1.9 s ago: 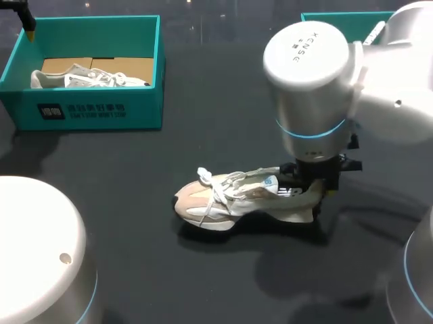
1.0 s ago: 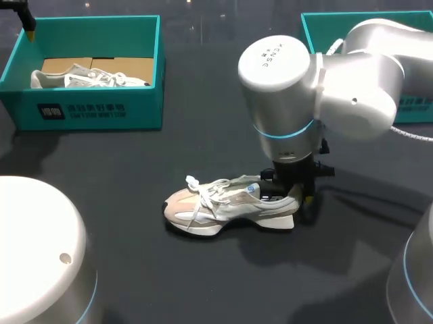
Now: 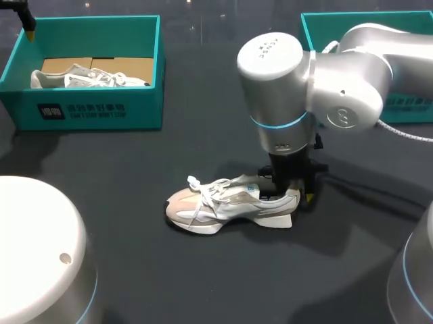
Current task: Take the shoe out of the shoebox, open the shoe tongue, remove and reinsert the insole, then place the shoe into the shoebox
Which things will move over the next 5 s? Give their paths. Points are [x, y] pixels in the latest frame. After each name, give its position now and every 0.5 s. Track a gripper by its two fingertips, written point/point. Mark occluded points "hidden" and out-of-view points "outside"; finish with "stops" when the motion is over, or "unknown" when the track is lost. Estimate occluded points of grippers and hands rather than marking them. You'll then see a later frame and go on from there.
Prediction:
robot's right gripper: [290, 199]/[305, 199] [276, 188]/[315, 186] [287, 179]/[326, 174] [308, 182]/[339, 170] [321, 195]/[334, 179] [327, 198]/[337, 176] [333, 204]/[339, 176] [335, 212]/[339, 181] [330, 216]/[332, 185] [329, 213]/[331, 184] [320, 217]/[318, 187]

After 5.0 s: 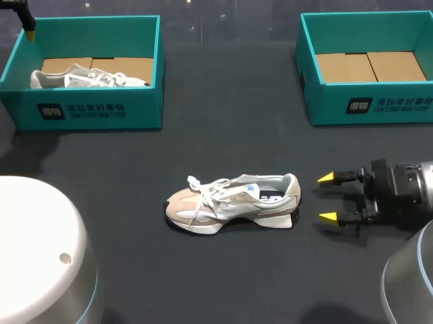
robot's right gripper: [320, 217]/[318, 187] [317, 218]/[316, 187] [305, 221]/[304, 191] [296, 221]/[296, 192] [288, 220]/[288, 191] [283, 220]/[282, 192] [278, 220]/[276, 191] [274, 221]/[271, 192] [270, 221]/[268, 192] stops

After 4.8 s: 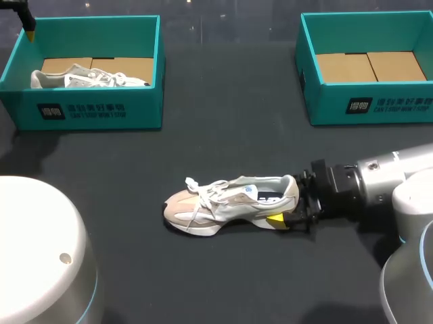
robot's left gripper: [29, 40]/outside [30, 40]/outside [65, 60]/[27, 73] [77, 62]/[51, 84] [90, 68]/[81, 95] [99, 85]/[113, 114] [102, 100]/[134, 121] [127, 132]/[169, 138] [148, 148]/[190, 149] [186, 163]/[227, 168] [204, 173]/[244, 182]

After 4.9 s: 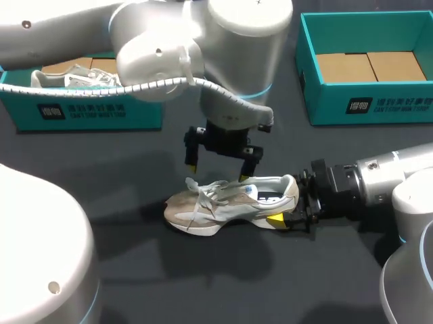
robot's left gripper: [199, 171]/[240, 179] [215, 174]/[254, 183] [224, 177]/[262, 187] [226, 189]/[263, 196] [221, 192]/[257, 200] [216, 193]/[250, 204] [214, 190]/[240, 198] [218, 186]/[243, 193] [231, 186]/[238, 188] [223, 187]/[225, 188] [194, 188]/[195, 188]

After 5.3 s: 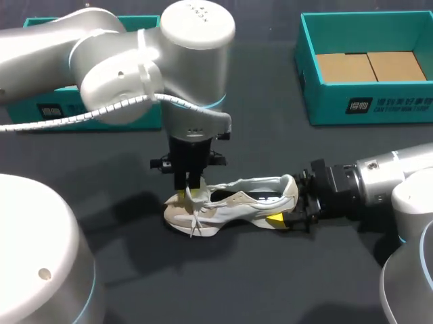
robot's left gripper: [186, 194]/[188, 194] [169, 205]/[182, 205] [168, 198]/[186, 199] [185, 167]/[206, 170] [214, 147]/[233, 154] [238, 152]/[238, 152] [254, 170]/[254, 170] [269, 184]/[269, 184] [266, 190]/[266, 190] [263, 200]/[263, 200] [263, 201]/[263, 201]

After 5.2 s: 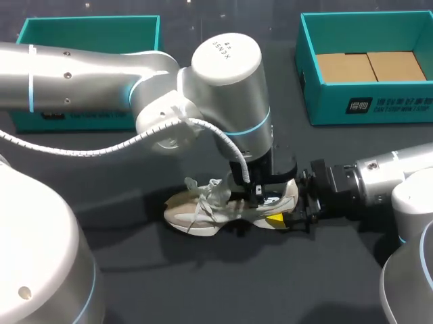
robot's left gripper: [260, 205]/[260, 205] [252, 212]/[252, 212] [246, 215]/[246, 215] [242, 209]/[241, 217] [241, 212]/[241, 213] [240, 210]/[240, 210] [236, 200]/[237, 201] [242, 191]/[243, 192] [241, 187]/[242, 187] [241, 191]/[241, 191] [244, 186]/[246, 199]

